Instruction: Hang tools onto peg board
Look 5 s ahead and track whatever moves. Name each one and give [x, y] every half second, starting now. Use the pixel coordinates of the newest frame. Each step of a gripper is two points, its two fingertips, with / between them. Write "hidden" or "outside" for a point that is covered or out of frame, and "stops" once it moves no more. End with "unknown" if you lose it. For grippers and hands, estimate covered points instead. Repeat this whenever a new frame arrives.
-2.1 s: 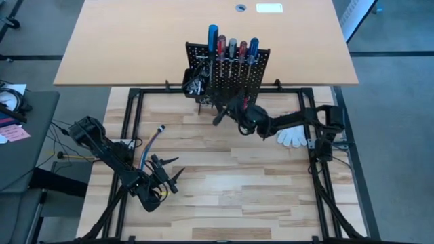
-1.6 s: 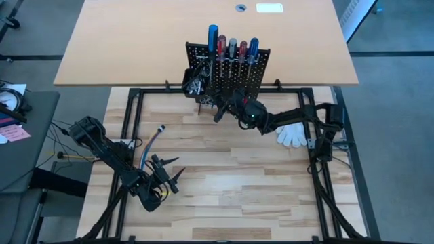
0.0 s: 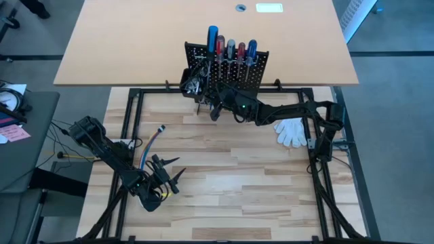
robot's left gripper: [180, 159]/[186, 168] [180, 159]/[186, 168] [180, 159]/[186, 168] [180, 159]/[186, 169] [192, 156]/[195, 166] [211, 135]/[215, 145] [210, 105]/[215, 115] [214, 104]/[218, 112] [216, 105]/[218, 109] [212, 98]/[216, 102] [210, 96]/[214, 99]
robot's right gripper: [206, 95]/[209, 90] [206, 95]/[210, 90] [205, 93]/[209, 87] [205, 94]/[209, 88] [222, 123]/[223, 117] [241, 155]/[241, 150] [241, 146]/[241, 141] [240, 144]/[241, 139] [240, 148]/[241, 142] stops

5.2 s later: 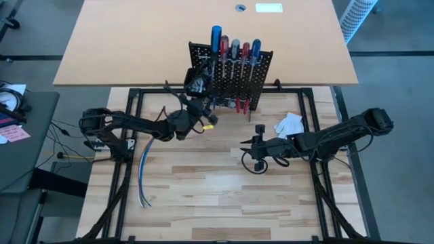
robot's left gripper: [210, 95]/[214, 99] [209, 96]/[214, 99] [207, 96]/[214, 102] [213, 101]/[219, 109] [208, 96]/[215, 103] [210, 92]/[216, 100] [212, 92]/[215, 97] [215, 98]/[218, 101] [218, 103]/[220, 107] [212, 122]/[213, 125] [199, 143]/[201, 146]
robot's right gripper: [240, 148]/[241, 143] [240, 148]/[241, 143] [240, 148]/[241, 143] [240, 148]/[241, 142] [240, 145]/[240, 139] [240, 145]/[240, 140] [240, 145]/[240, 140] [240, 145]/[240, 140] [234, 129]/[237, 120] [221, 116]/[225, 104] [214, 99]/[219, 89]

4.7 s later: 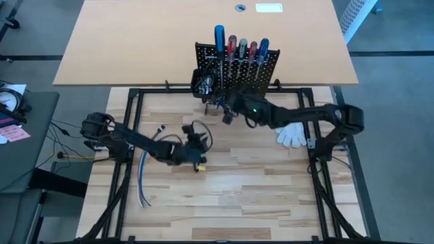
robot's left gripper: [207, 132]/[208, 135] [196, 145]/[198, 148] stops

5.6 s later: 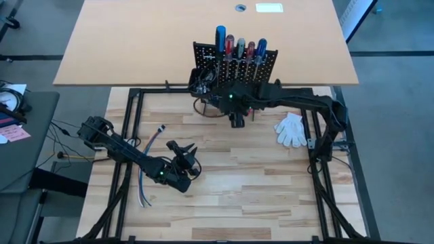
robot's right gripper: [226, 113]/[226, 101] [229, 129]/[230, 116] [220, 122]/[228, 113] [220, 110]/[227, 104] [215, 108]/[220, 104] [216, 106]/[220, 102] [220, 101]/[223, 97] [216, 98]/[219, 94] [218, 97]/[220, 93] [218, 94]/[220, 90] [217, 94]/[220, 89]

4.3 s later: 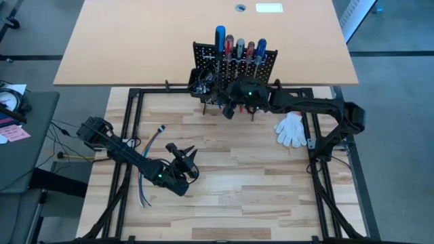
robot's left gripper: [195, 146]/[197, 149] [195, 146]/[197, 149] [195, 146]/[197, 149] [195, 146]/[197, 149] [195, 146]/[197, 149] [195, 146]/[197, 149] [195, 147]/[197, 150] [205, 151]/[206, 154] [218, 146]/[218, 146] [209, 150]/[209, 151] [211, 158]/[211, 159]
robot's right gripper: [219, 95]/[221, 91] [217, 95]/[219, 91] [218, 92]/[220, 87] [215, 94]/[217, 90] [211, 96]/[213, 92] [212, 100]/[215, 90] [224, 106]/[227, 97] [256, 126]/[257, 119] [263, 121]/[264, 119] [257, 110]/[258, 109] [250, 105]/[250, 105]

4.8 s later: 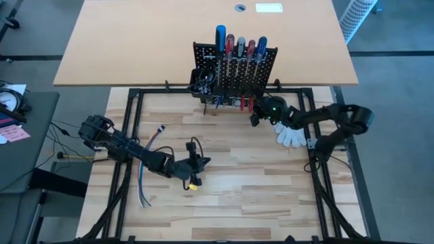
robot's left gripper: [211, 158]/[211, 159] [211, 158]/[211, 159] [211, 158]/[211, 159] [211, 158]/[211, 159] [212, 156]/[212, 157] [184, 140]/[184, 141] [174, 137]/[174, 137] [175, 134]/[175, 134] [176, 137]/[176, 137] [175, 152]/[175, 152] [172, 148]/[172, 148]
robot's right gripper: [251, 107]/[251, 107] [252, 103]/[252, 103] [252, 100]/[252, 100] [258, 102]/[258, 102] [257, 128]/[258, 127] [270, 160]/[270, 160] [280, 164]/[279, 164] [278, 159]/[278, 159] [275, 156]/[275, 156] stops

